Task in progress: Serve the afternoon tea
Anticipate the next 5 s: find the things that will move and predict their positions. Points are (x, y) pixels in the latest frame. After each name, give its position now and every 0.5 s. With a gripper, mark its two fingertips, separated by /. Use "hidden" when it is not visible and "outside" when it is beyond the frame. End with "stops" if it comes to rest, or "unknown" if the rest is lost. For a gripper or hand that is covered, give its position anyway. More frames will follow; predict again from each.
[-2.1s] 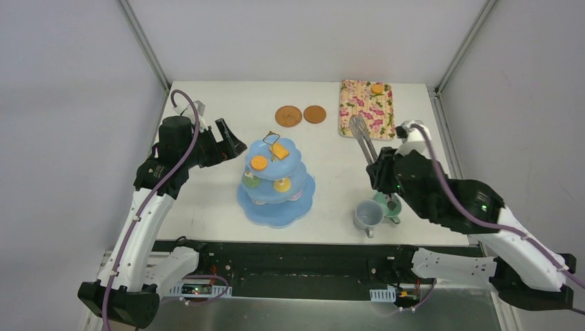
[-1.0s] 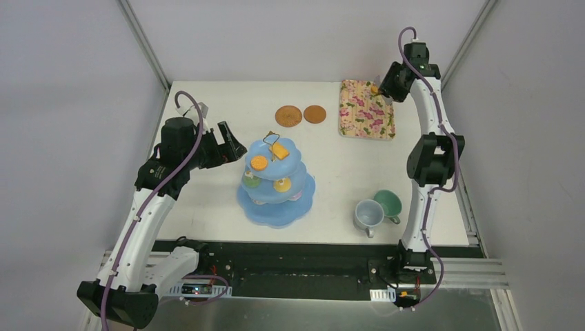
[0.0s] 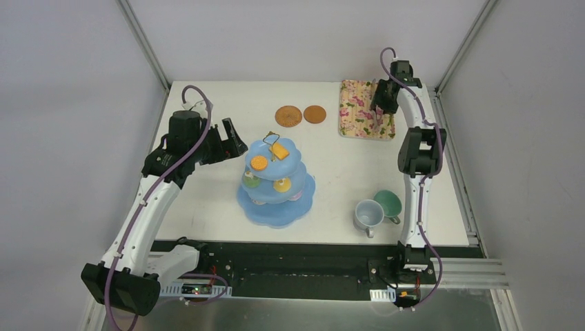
metal tongs: (378, 105) (378, 105) (380, 107) (383, 113) (376, 127) (350, 159) (329, 180) (318, 183) (309, 184) (322, 178) (364, 153)
round orange biscuit: (378, 89) hidden hidden hidden (368, 104) (326, 133) (298, 154) (289, 159) (282, 164) (281, 168) (279, 173)
robot's right gripper: (374, 108)/(384, 111) (375, 107)/(384, 108) (375, 108)/(382, 109) (386, 109)/(392, 112) (377, 132)/(382, 135) (345, 164)/(349, 165) (330, 198)/(334, 196) (314, 198)/(320, 195) (309, 194)/(318, 189) (314, 188)/(322, 183) (352, 160)/(361, 159)

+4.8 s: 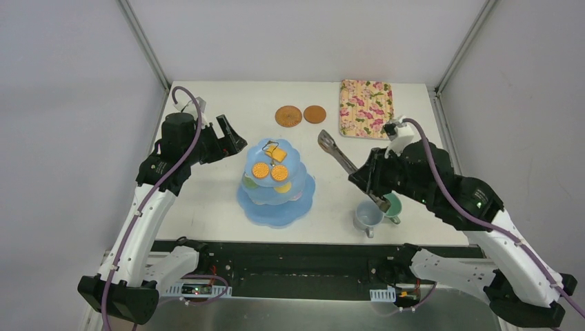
metal tongs: (353, 168) (385, 121) (375, 119) stops
small brown coaster: (314, 114) (314, 114) (314, 114) (314, 114) (314, 114) (314, 114) (316, 121) (322, 141) (327, 154) stops
robot's right gripper: (350, 174)/(355, 173) (379, 128)/(387, 130) (369, 123)/(378, 124) (366, 119)/(384, 123) (331, 93)/(343, 98) (315, 107)/(320, 109) (312, 119)/(317, 120) (321, 143)/(326, 145) (323, 155)/(332, 157) (335, 132)/(356, 135) (374, 187)/(398, 195)

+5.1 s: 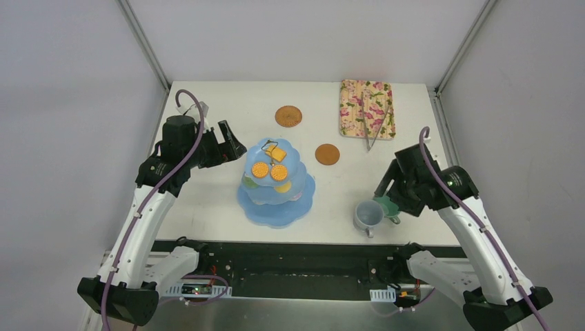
grey-blue mug: (368, 216) (368, 216) (367, 215) (365, 211) (356, 186) (334, 150) (328, 144) stops
robot's right gripper: (377, 195)/(399, 205) (375, 213)/(390, 222) (372, 219)/(378, 223) (374, 223)/(375, 223) (364, 194)/(366, 195) (344, 153)/(345, 154) (337, 146)/(338, 146) (337, 147)/(338, 147) (334, 149)/(338, 150) (330, 141)/(342, 144) (335, 143)/(340, 144)

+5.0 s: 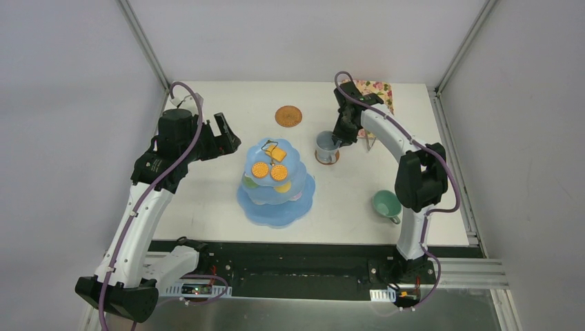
small brown coaster: (327, 155) (327, 155) (327, 155) (326, 155) (326, 155) (326, 155) (326, 155) (325, 155) (319, 161) stops
robot's left gripper: (216, 145)/(240, 140) (217, 143)/(240, 137) (218, 142)/(240, 135) (218, 143)/(241, 135) (222, 139)/(244, 131) (225, 128)/(247, 119) (221, 128)/(244, 120) (214, 131)/(238, 124) (207, 125)/(225, 109) (227, 127)/(238, 107) (223, 140)/(237, 121)
robot's right gripper: (336, 143)/(340, 144) (338, 143)/(339, 143) (341, 141)/(341, 141) (341, 141)/(341, 141) (332, 139)/(344, 142) (335, 119)/(354, 127) (339, 134)/(347, 141) (333, 140)/(339, 145) (322, 146)/(328, 151) (326, 113)/(334, 121) (299, 110)/(301, 112)

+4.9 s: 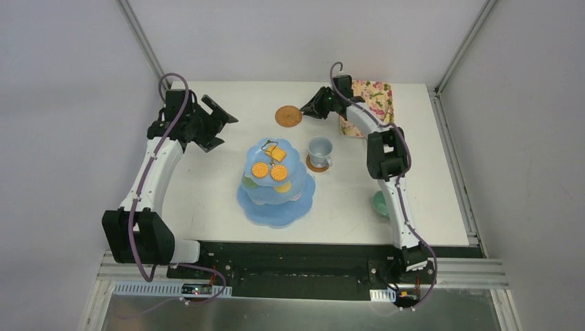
large woven coaster: (288, 116) (304, 125) (321, 136) (338, 152) (345, 179) (337, 193) stops
green cup: (387, 206) (387, 206) (387, 206) (387, 206) (387, 206) (387, 206) (387, 206) (387, 206) (387, 206) (384, 202) (372, 192)
robot's left gripper: (224, 138)/(237, 119) (218, 150)/(233, 131) (220, 150)/(235, 133) (219, 150)/(236, 136) (218, 151)/(239, 142) stops
robot's right gripper: (301, 110)/(304, 112) (294, 114)/(296, 115) (321, 131)/(323, 132) (344, 152)/(347, 153) (344, 186)/(347, 188) (332, 189)/(339, 192) (339, 165)/(360, 173) (391, 193)/(413, 205) (390, 201)/(408, 209) (389, 203)/(396, 207) (386, 202)/(386, 202)

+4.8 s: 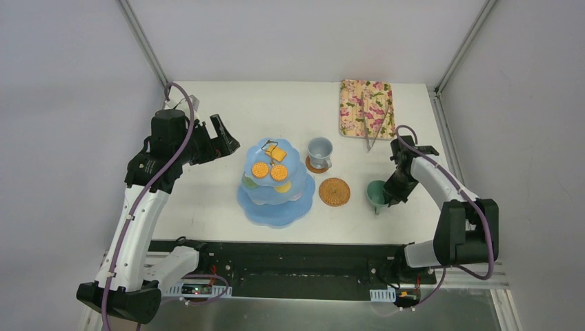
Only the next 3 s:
green cup: (379, 195) (356, 186) (335, 179) stops
robot's left gripper: (216, 150)/(239, 143) (216, 150)/(239, 143) (216, 149)/(239, 143) (216, 149)/(239, 143) (216, 149)/(239, 143) (212, 144)/(236, 137) (187, 107)/(216, 101)
robot's right gripper: (389, 204)/(389, 204) (369, 194)/(369, 194) (343, 188)/(343, 188) (343, 195)/(343, 195) (341, 194)/(342, 195) (338, 181)/(352, 191) (364, 118)/(393, 129)

